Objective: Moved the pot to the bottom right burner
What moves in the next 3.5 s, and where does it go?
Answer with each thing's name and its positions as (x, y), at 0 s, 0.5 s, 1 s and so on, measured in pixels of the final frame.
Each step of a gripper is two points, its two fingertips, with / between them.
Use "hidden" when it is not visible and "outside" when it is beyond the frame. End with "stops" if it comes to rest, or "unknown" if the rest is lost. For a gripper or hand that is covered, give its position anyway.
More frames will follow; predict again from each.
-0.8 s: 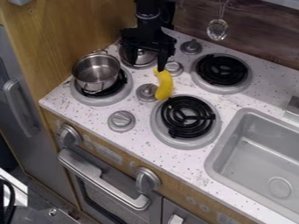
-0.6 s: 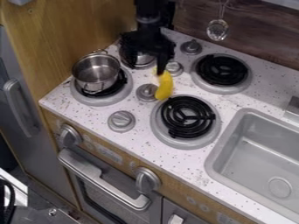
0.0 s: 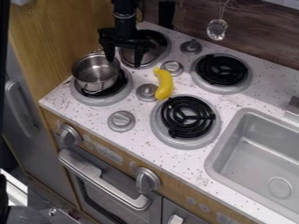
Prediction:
silver metal pot: (96, 72) (96, 72) (96, 72) (104, 74) (148, 76) (176, 101) (180, 109) (179, 114)
black robot gripper: (111, 61)/(137, 67) (110, 68)/(135, 73) (111, 78)/(132, 86) (121, 80)/(129, 84) (167, 86)/(171, 89) (195, 119)/(199, 122) (198, 128)/(202, 132) (200, 119)/(210, 126)

